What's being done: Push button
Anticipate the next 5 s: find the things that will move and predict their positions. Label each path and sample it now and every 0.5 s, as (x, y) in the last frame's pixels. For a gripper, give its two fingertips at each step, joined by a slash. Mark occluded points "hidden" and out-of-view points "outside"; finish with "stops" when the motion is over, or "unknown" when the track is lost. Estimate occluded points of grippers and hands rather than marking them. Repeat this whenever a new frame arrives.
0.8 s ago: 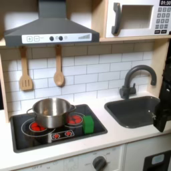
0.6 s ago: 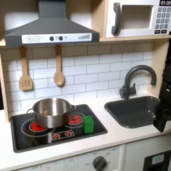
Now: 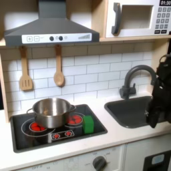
gripper: (151, 125)/(166, 120) (134, 114)/(148, 110) (120, 103)/(134, 99) (115, 91)/(118, 90) (106, 83)/(106, 83) (96, 76)/(96, 76) (86, 68)/(86, 68) (80, 60)/(80, 60) (73, 53)/(73, 53) (68, 47)/(68, 47) (64, 42)/(64, 42)

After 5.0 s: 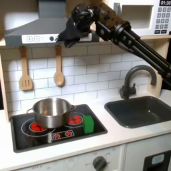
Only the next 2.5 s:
gripper: (64, 42)/(64, 42) (60, 41)/(60, 41) (58, 40)/(58, 40) (63, 36)/(63, 36) (62, 33)/(62, 33) (60, 37)/(60, 37)

